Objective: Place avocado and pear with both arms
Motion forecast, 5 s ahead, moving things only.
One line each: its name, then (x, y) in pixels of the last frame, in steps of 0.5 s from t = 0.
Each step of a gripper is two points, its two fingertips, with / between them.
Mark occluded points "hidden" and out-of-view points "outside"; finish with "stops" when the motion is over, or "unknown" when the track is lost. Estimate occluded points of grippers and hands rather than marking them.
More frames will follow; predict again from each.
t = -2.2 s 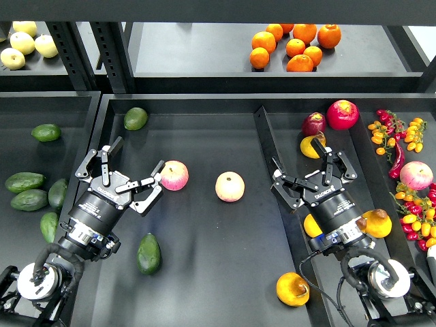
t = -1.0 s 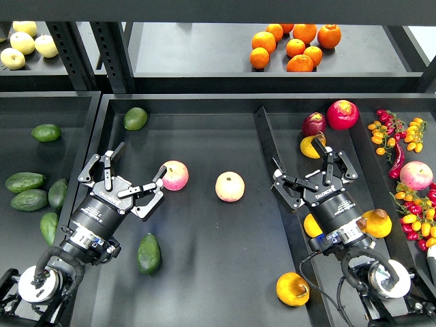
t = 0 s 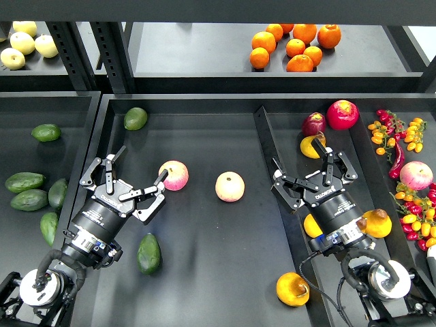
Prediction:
robot's left gripper: (137, 153)/(172, 176) (147, 149)/(181, 175) (139, 124)/(155, 165) (146, 144)/(129, 178) (148, 171)/(116, 189) (146, 199)/(111, 206) (145, 217)/(110, 223) (147, 235)/(112, 240) (151, 244)/(116, 249) stops
robot's right gripper: (313, 148)/(277, 162) (312, 148)/(276, 163) (317, 147)/(280, 161) (320, 139)/(284, 152) (323, 131)/(286, 144) (327, 121)/(290, 132) (328, 121)/(291, 132) (331, 121)/(294, 132) stops

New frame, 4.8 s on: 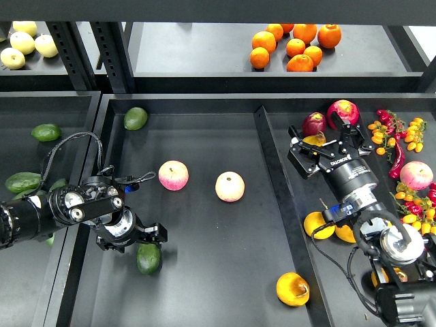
dark green avocado: (149, 254) (148, 255) (150, 256) (113, 191) (52, 172) (13, 196) (3, 214) (1, 228) (2, 233) (2, 234) (6, 235)
robot's left gripper: (151, 242)/(116, 247) (141, 252)/(136, 253) (143, 242)/(141, 243) (100, 172)/(98, 173) (29, 164)/(26, 167) outside outside outside outside outside outside
robot's right gripper: (332, 122)/(295, 133) (334, 123)/(297, 133) (334, 127)/(297, 137) (334, 129)/(297, 140) stops

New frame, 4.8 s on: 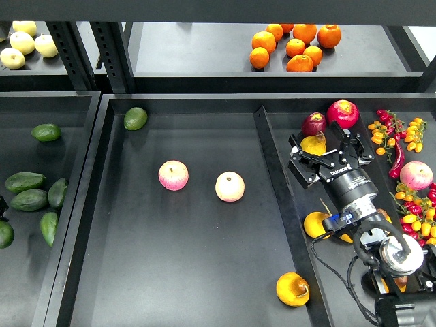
dark green avocado: (2, 234) (11, 237) (14, 239) (12, 239) stops
robot's left gripper: outside outside outside (18, 169)/(2, 203) (72, 126)/(72, 162) (124, 129)/(141, 160) (140, 133)/(168, 155) (119, 141)/(150, 161) (117, 158)/(148, 178) (121, 159)/(151, 179) (123, 160)/(153, 181)
robot's right gripper: (332, 131)/(295, 142) (332, 131)/(295, 142) (331, 133)/(294, 144) (330, 134)/(293, 145) (328, 141)/(291, 152) (323, 139)/(287, 155) (326, 156)/(296, 186) (327, 182)/(313, 222) (323, 212)/(329, 252) (319, 227)/(338, 261) (314, 246)/(338, 276)

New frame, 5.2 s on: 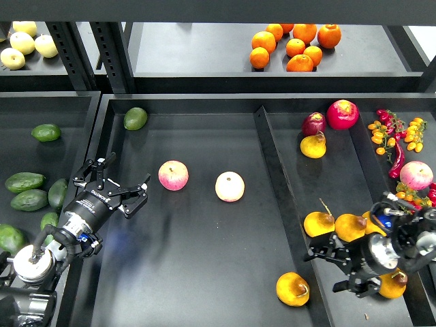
yellow pear: (292, 289) (292, 289) (292, 289) (287, 287) (300, 266) (322, 235) (337, 240) (347, 262) (358, 283) (361, 287) (361, 288)
robot's left gripper: (123, 160)/(154, 181) (124, 160)/(154, 181) (124, 160)/(154, 181) (124, 160)/(154, 181) (124, 161)/(154, 181) (122, 161)/(153, 181) (120, 151)/(152, 169) (121, 145)/(153, 164) stops
robot's right gripper: (301, 249)/(326, 277) (294, 256)/(319, 282) (293, 267)/(310, 284) (297, 271)/(300, 274) (289, 228)/(291, 232) (337, 211)/(338, 215) (363, 250)/(365, 255) (375, 266)/(377, 272) (377, 271)/(381, 280) (376, 261)/(390, 295) (380, 244)/(394, 281)

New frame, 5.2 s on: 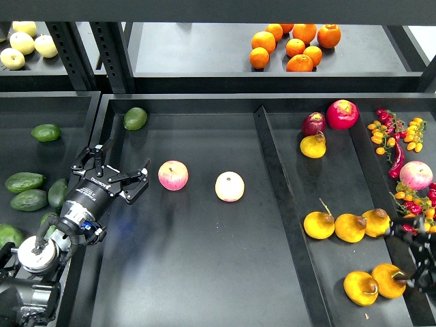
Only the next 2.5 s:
robot's left gripper: (121, 146)/(153, 165) (124, 148)/(156, 167) (129, 147)/(160, 167) stops
robot's right gripper: (390, 226)/(403, 265) (360, 143)/(354, 183) (331, 120)/(304, 152) (308, 115)/(274, 136) (329, 120)/(294, 136) (316, 123)/(281, 140)

